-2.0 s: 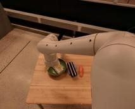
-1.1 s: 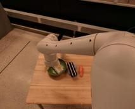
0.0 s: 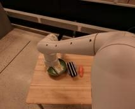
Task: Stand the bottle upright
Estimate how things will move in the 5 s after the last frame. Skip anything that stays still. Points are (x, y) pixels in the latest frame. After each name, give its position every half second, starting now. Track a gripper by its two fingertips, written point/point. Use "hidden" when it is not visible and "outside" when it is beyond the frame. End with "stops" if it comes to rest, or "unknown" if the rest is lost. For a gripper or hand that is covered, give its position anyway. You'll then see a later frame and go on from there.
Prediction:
robot's right gripper: (47, 72)/(60, 70) (48, 71)/(61, 69) (57, 63)/(68, 61) (57, 58)/(67, 55) (56, 59)/(66, 54) (51, 56)/(60, 52) (47, 58)/(55, 53) (47, 60)/(55, 54) (47, 59)/(54, 53) (47, 60)/(54, 54) (46, 63)/(53, 57)

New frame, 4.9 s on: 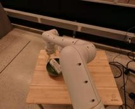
small white bottle: (56, 66) (56, 66) (56, 66) (55, 65) (55, 64) (56, 62) (56, 60) (56, 58) (55, 58) (54, 60) (54, 60)
green bowl: (56, 67) (56, 67) (56, 67) (57, 67) (59, 66) (58, 66) (58, 66) (58, 66) (58, 66) (59, 67) (59, 67)
robot's right gripper: (47, 63)/(54, 57) (46, 64)/(53, 58) (46, 64)/(53, 59) (47, 63)/(51, 60) (48, 62)/(50, 61) (48, 59)/(50, 57) (50, 56)/(52, 54) (50, 54)/(52, 52) (47, 52)/(49, 50) (46, 55)/(48, 53) (47, 54)/(49, 52)

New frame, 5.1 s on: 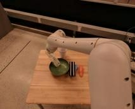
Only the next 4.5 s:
small white bottle: (54, 59) (54, 60) (55, 60) (55, 60) (54, 60) (53, 62) (54, 62) (55, 63) (55, 63) (56, 64)
robot's right gripper: (47, 54)/(49, 52) (46, 54)/(48, 52) (44, 53)/(46, 51) (47, 55)/(49, 52) (47, 54)/(50, 52) (45, 56)/(48, 54) (48, 57)/(50, 55) (47, 60)/(51, 55) (47, 62)/(55, 53) (48, 62)/(56, 52)

